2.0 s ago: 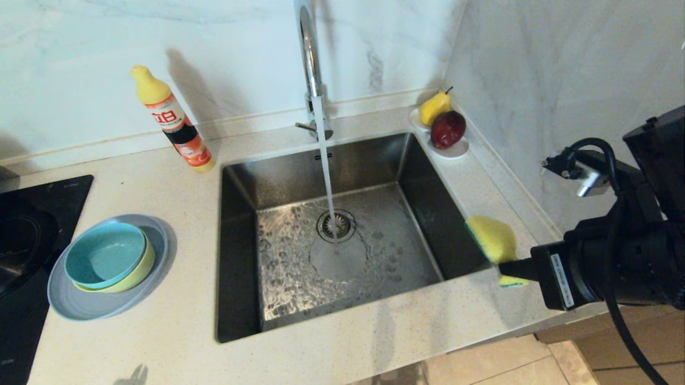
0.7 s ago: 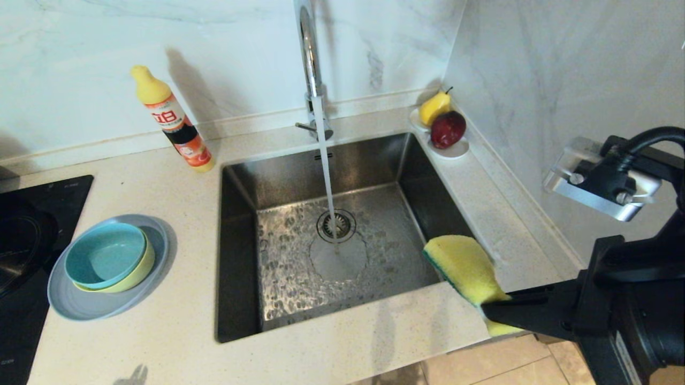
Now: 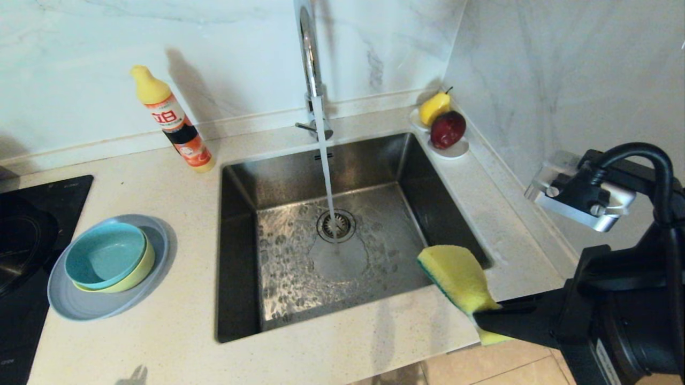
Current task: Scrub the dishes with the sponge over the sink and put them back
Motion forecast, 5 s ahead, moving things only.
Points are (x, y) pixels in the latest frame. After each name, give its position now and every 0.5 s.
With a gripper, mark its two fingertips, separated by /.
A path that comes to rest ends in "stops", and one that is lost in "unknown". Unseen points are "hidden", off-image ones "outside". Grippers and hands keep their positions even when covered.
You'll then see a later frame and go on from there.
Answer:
robot's left gripper: outside outside outside outside (20, 174)/(21, 174) (39, 218)/(40, 217) (39, 238)/(40, 238) (30, 266)/(72, 251) (6, 277)/(73, 256) (4, 288)/(78, 264) (5, 284)/(81, 260)

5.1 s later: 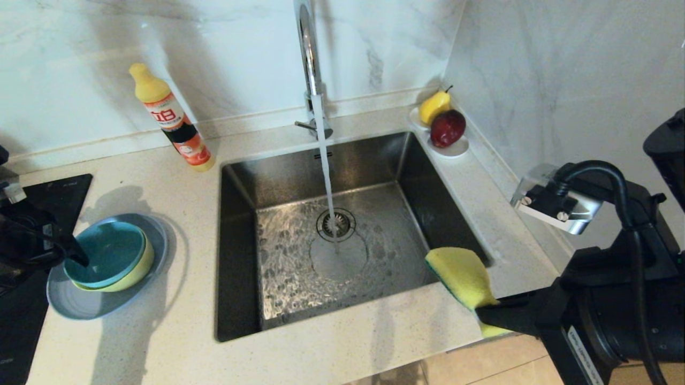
yellow-green sponge: (466, 290) (466, 288) (468, 287) (470, 286) (473, 284) (478, 280) (483, 275) stops
blue bowl: (106, 257) (99, 258) (89, 251) (78, 244) (86, 220) (158, 192) (229, 169) (281, 186) (311, 193) (322, 196) (325, 201)
yellow bowl: (112, 261) (105, 262) (101, 262) (97, 262) stops
robot's left gripper: (6, 286)/(82, 261) (31, 279)/(63, 269) (45, 272)/(46, 272) (34, 258)/(35, 257) (11, 223)/(12, 223) (84, 175)/(85, 175) (196, 178)/(196, 177) (263, 194)/(264, 193) (280, 200)/(281, 200) (294, 204)/(295, 203) (298, 208)/(298, 207)
robot's right gripper: (473, 315)/(474, 314) (473, 312)/(474, 311) (475, 310)/(476, 309) (478, 310)/(479, 309) (478, 311)/(479, 310) (483, 307)/(484, 306) (489, 300)/(490, 299) (491, 295)/(492, 294) stops

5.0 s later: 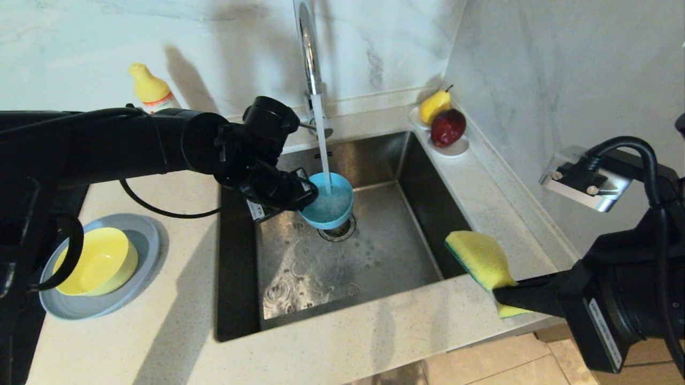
yellow-green sponge: (486, 272) (489, 270) (491, 271) (497, 276) (503, 276) (504, 276) (504, 277) (504, 278) (504, 279) (506, 281) (511, 286)
blue bowl: (325, 201) (324, 204) (317, 205) (280, 178) (265, 135) (263, 121) (264, 118) (266, 115) (264, 141) (268, 228) (265, 240)
robot's left gripper: (298, 208)/(298, 207) (297, 210)/(297, 209) (291, 212)/(292, 212) (245, 182)/(246, 181) (224, 130)/(225, 130) (223, 93)/(224, 93) (228, 82)/(229, 82) (224, 91)/(225, 91) (226, 122)/(227, 122) (210, 145)/(211, 145) (218, 173)/(219, 173)
robot's right gripper: (491, 294)/(492, 294) (494, 292)/(495, 291) (495, 292)/(497, 292) (503, 299)/(504, 298) (509, 298)/(510, 297) (510, 298)/(511, 297) (509, 299)/(510, 298) (509, 301)/(510, 301) (510, 302)/(511, 301) (511, 304)/(512, 303) (516, 309)/(517, 308)

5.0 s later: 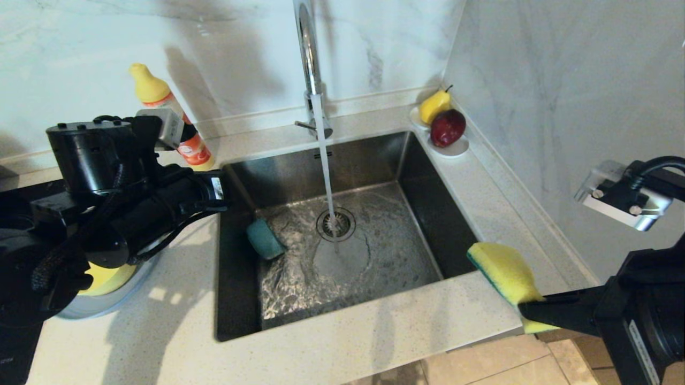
yellow-green sponge: (511, 286) (512, 286) (514, 289) (517, 289) (520, 290) (523, 290) (526, 292) (527, 294) (530, 294) stops
robot's left gripper: (218, 173)/(219, 173) (224, 210)/(225, 210) (225, 221)/(226, 221) (255, 224)/(255, 224) (272, 231)/(273, 231) (275, 228)/(276, 228) (271, 231)/(272, 231) (264, 230)/(264, 230) (256, 232)/(256, 232) (244, 250)/(259, 247) (226, 258)/(266, 252)
robot's right gripper: (516, 309)/(517, 308) (518, 309)/(519, 308) (520, 311)/(521, 310) (523, 311)/(524, 310) (527, 311)/(528, 310) (530, 311)/(531, 310) (534, 313)/(535, 312) (533, 314)/(534, 314) (538, 315)/(539, 314) stops

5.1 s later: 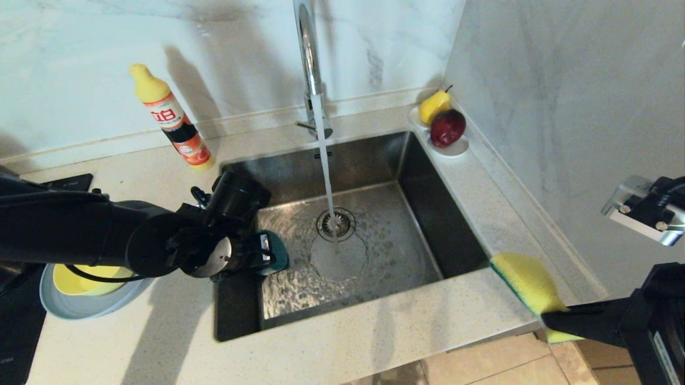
yellow-green sponge: (533, 295) (531, 300) (528, 304) (527, 302) (529, 301) (529, 302) (529, 305) (529, 307) stops
robot's left gripper: (224, 258)/(266, 252) (223, 261)/(271, 255) (230, 257)/(279, 250) (240, 251)/(287, 243) (242, 248)/(289, 239) (242, 237)/(288, 226) (242, 233)/(287, 220) (241, 232)/(285, 219) (244, 229)/(288, 216) (248, 232)/(291, 218) (249, 235)/(291, 221)
robot's right gripper: (540, 318)/(541, 317) (538, 323)/(539, 323) (534, 325)/(535, 324) (535, 327)/(536, 326) (537, 323)/(538, 322) (538, 323)/(539, 322) (538, 326)/(539, 325) (536, 330)/(537, 329) stops

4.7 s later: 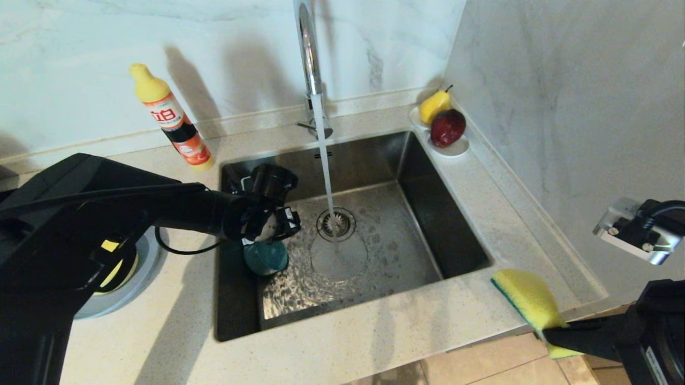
yellow-green sponge: (533, 310) (532, 310) (534, 309) (532, 308) (534, 308) (534, 308) (533, 304) (532, 301) (534, 298) stops
robot's left gripper: (249, 234)/(291, 221) (250, 235)/(291, 221) (251, 235)/(292, 221) (247, 235)/(288, 222) (242, 236)/(283, 223) (242, 238)/(283, 224) (243, 240)/(284, 226) (245, 244)/(285, 231) (246, 246)/(285, 233) stops
robot's right gripper: (541, 333)/(542, 332) (540, 333)/(541, 332) (542, 331)/(543, 330) (540, 330)/(542, 329) (541, 328)/(542, 328) (541, 328)/(542, 327) (541, 326)/(542, 326) (539, 321)/(539, 320) (538, 319)/(539, 318) (541, 317)/(542, 316) (543, 316)/(544, 315)

